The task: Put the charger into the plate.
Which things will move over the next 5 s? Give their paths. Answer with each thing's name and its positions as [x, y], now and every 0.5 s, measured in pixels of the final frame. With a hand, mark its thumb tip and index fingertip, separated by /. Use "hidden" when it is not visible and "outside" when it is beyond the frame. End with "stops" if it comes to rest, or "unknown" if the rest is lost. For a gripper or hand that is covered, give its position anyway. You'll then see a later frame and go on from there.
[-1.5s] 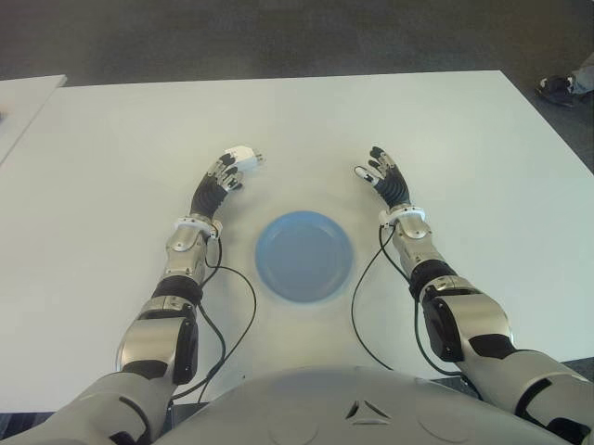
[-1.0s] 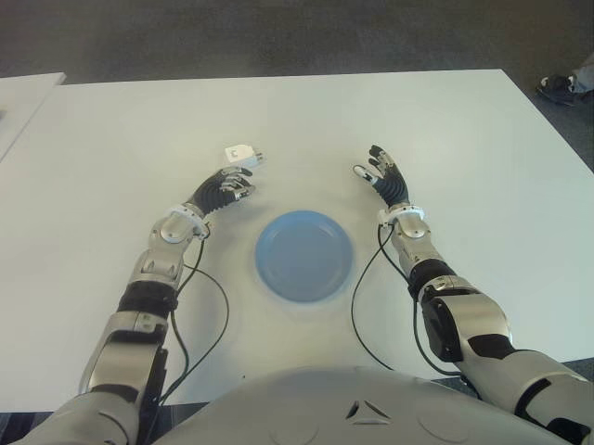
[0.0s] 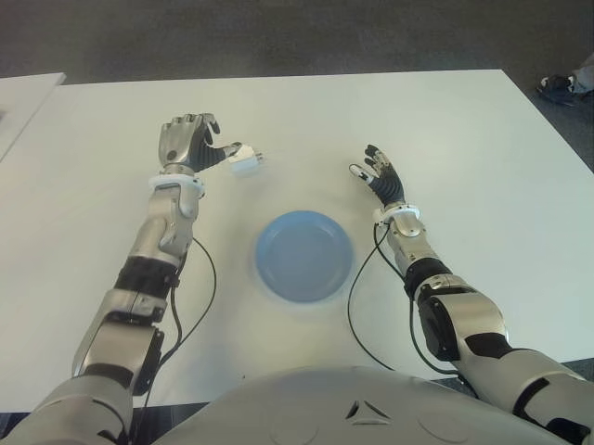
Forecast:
white charger: [244, 159] [244, 159] [244, 159] [245, 158] [246, 157] [245, 158] [240, 164] [231, 175] [234, 184] [239, 195] [243, 204]
left robot hand: [241, 145]/[218, 131] [253, 166]/[237, 141] [265, 188]/[255, 152] [272, 185]/[260, 152] [275, 181]/[260, 151] [272, 179]/[258, 149] [256, 190]/[252, 158] [236, 208]/[242, 173] [234, 221]/[244, 184] [238, 234]/[249, 195] [240, 244]/[253, 204]

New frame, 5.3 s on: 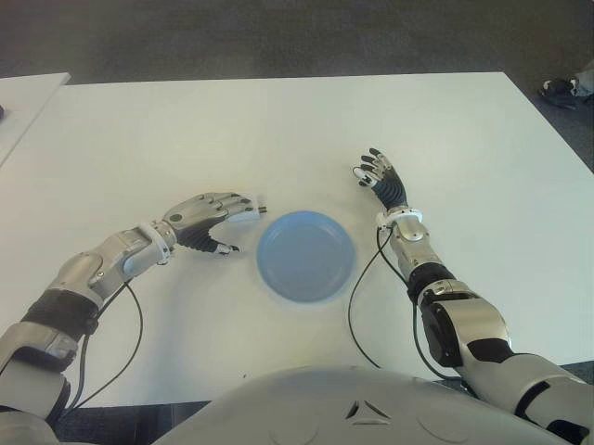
white charger: [244, 208] [244, 208] [245, 207] [248, 199] [249, 194] [249, 194] [250, 194] [251, 194] [249, 191] stops
left robot hand: [239, 249]/[253, 209] [242, 227]/[249, 178] [244, 212]/[245, 160] [246, 204]/[247, 159] [250, 213]/[250, 175] [250, 212]/[251, 181] [251, 214]/[252, 182] [252, 216]/[253, 182] [250, 212]/[251, 178] [253, 204]/[255, 170] [256, 200]/[257, 165]

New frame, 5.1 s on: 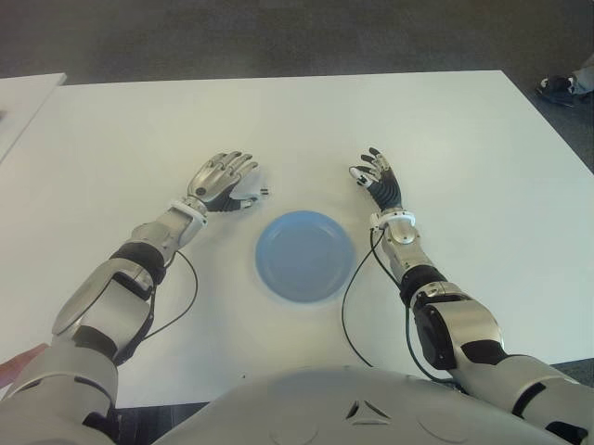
human hand: [0, 394]/[46, 346] [0, 397]/[43, 352] [0, 401]/[40, 358] [0, 399]/[45, 350] [0, 394]/[51, 339] [0, 390]/[53, 331] [0, 386]/[53, 323] [0, 385]/[56, 322] [0, 385]/[59, 319] [1, 391]/[66, 315] [3, 401]/[74, 315]

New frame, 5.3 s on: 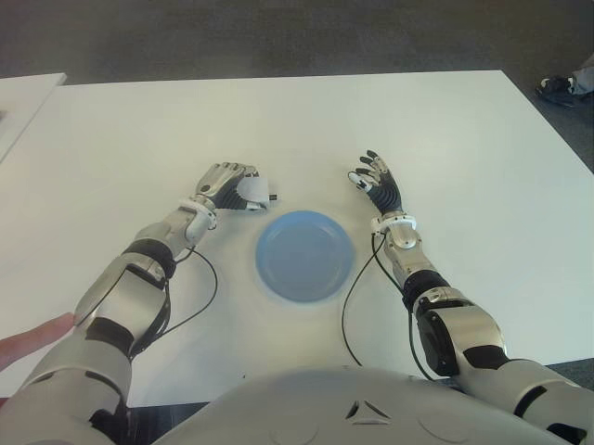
white charger: [254, 192] [262, 178] [266, 170] [270, 162] [281, 172] [288, 190] [293, 204] [296, 220] [297, 232] [296, 242] [288, 248]
left robot hand: [265, 207]/[257, 174] [274, 198]/[266, 160] [280, 191]/[271, 151] [284, 185]/[275, 142] [294, 196]/[287, 151] [298, 213]/[296, 170] [301, 228]/[303, 184] [303, 244]/[307, 200] [303, 255]/[311, 210] [302, 264]/[315, 215] [304, 265]/[318, 207]
human hand: [3, 401]/[73, 317] [2, 402]/[65, 320] [1, 409]/[61, 329] [0, 417]/[58, 339] [1, 424]/[61, 346] [2, 428]/[63, 350] [3, 431]/[64, 353] [4, 433]/[66, 358] [3, 436]/[67, 361] [3, 437]/[66, 362] [1, 435]/[59, 359]

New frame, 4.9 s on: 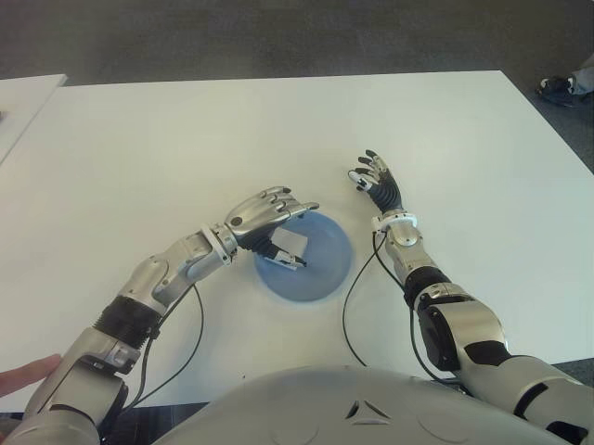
left robot hand: [305, 264]/[318, 206] [299, 270]/[316, 212] [290, 215]/[293, 171] [274, 187]/[273, 154] [258, 165]/[254, 144] [246, 160]/[240, 152] [248, 165]/[239, 153] stops
human hand: [2, 436]/[60, 359] [0, 431]/[52, 358] [0, 416]/[47, 346] [9, 377]/[58, 312] [20, 333]/[73, 271] [21, 328]/[73, 267] [21, 306]/[68, 250] [19, 300]/[65, 245] [18, 297]/[63, 243] [17, 296]/[62, 242] outside

